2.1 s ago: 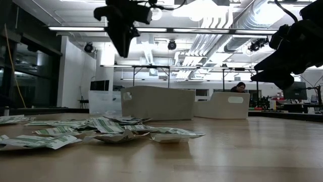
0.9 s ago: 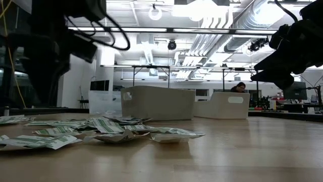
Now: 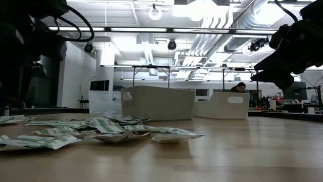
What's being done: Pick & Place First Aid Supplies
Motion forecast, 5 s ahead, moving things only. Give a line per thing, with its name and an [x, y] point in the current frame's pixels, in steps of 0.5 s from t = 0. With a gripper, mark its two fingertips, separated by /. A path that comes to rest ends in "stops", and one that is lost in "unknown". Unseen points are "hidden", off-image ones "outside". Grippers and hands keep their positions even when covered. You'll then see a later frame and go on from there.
green and white gauze packet: [12, 119] [12, 119] [12, 120] [11, 120] [8, 118] [28, 95] [96, 64] [134, 63] [150, 82] hidden hidden
robot's left gripper: [25, 88]/[18, 83] [21, 101]/[12, 97] [21, 105]/[13, 103] [21, 108]/[14, 106] [17, 104]/[16, 104] [40, 73]/[40, 73] [99, 45]/[99, 45] [125, 47]/[125, 47] [143, 67]/[143, 67] [142, 71]/[145, 70] [145, 58]/[149, 55]

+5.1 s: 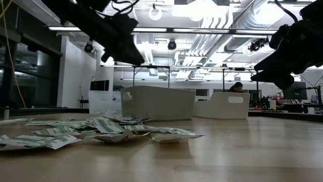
green and white gauze packet: [13, 121] [13, 121] [13, 121] [13, 121] [13, 121] [13, 121] [13, 121] [12, 122] [9, 122] [30, 112] [86, 89]
robot's left gripper: [142, 55]/[145, 52] [113, 44]/[113, 44] [68, 52]/[68, 52] [31, 68]/[31, 68] [30, 85]/[18, 85] [43, 94]/[31, 93] [32, 105]/[16, 103] [35, 111]/[20, 110] [31, 111]/[30, 111] [30, 100]/[30, 100] [79, 71]/[79, 71]

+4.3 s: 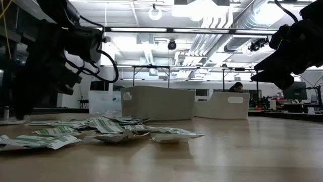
green and white gauze packet: [7, 121] [63, 98] [119, 75] [156, 72] hidden hidden hidden hidden hidden hidden hidden
robot's left gripper: [24, 107]/[24, 107] [53, 86]/[53, 86] [123, 51]/[123, 51] [146, 63]/[146, 63] [149, 86]/[149, 86] [146, 87]/[149, 86] [123, 60]/[124, 60] [61, 44]/[55, 42] [31, 50]/[15, 49] [10, 89]/outside [13, 96]/outside

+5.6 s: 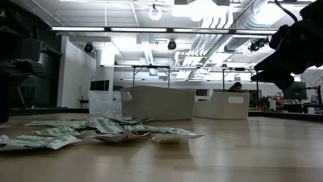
green and white gauze packet: [2, 126] [2, 126] [1, 126] [1, 100] [76, 65] [135, 68] [149, 74] hidden hidden hidden hidden
robot's left gripper: [4, 113]/outside outside outside outside [93, 49]/[93, 49] [152, 53]/[152, 53] [160, 69]/[160, 69] [160, 75]/[162, 74] [154, 67]/[157, 66] [112, 65]/[112, 65] [77, 81]/[77, 81]

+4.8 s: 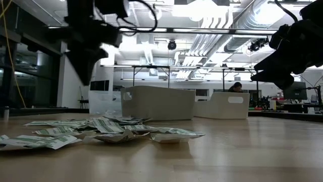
small orange and white sachet: [81, 121] [81, 121] [81, 121] [81, 121] [81, 121] [81, 121] [84, 121] [88, 121] [87, 121] [87, 117] [92, 103]
robot's left gripper: [90, 74]/[90, 74] [71, 80]/[71, 80] [71, 81]/[71, 81] [79, 75]/[79, 75] [62, 97]/[63, 94] [66, 108]/[76, 97] [70, 118]/[80, 105] [67, 122]/[73, 116] [64, 121]/[64, 121] [69, 111]/[69, 111] [79, 92]/[79, 92]

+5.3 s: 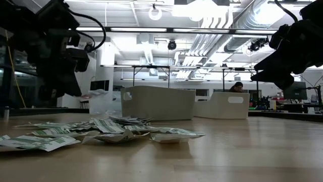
small orange and white sachet: [94, 95] [102, 69] [129, 50] [157, 30] [169, 22] [169, 23] [169, 23] [169, 24] [174, 28] [194, 43] [217, 61]
robot's left gripper: [80, 85]/[80, 85] [90, 62]/[90, 62] [117, 37]/[117, 37] [148, 23]/[148, 23] [163, 15]/[163, 15] [162, 17]/[162, 17] [161, 17]/[161, 17] [161, 18]/[161, 18] [161, 18]/[162, 17] [141, 11]/[145, 10] [112, 12]/[114, 11]
robot's right gripper: [255, 68]/[251, 78] [253, 64]/[250, 75] [243, 47]/[243, 61] [236, 29]/[235, 43] [208, 11]/[208, 21] [181, 1]/[181, 11] [171, 14]/[173, 23] [173, 19]/[173, 21] [174, 23]/[174, 23] [203, 41]/[203, 41] [218, 62]/[218, 62]

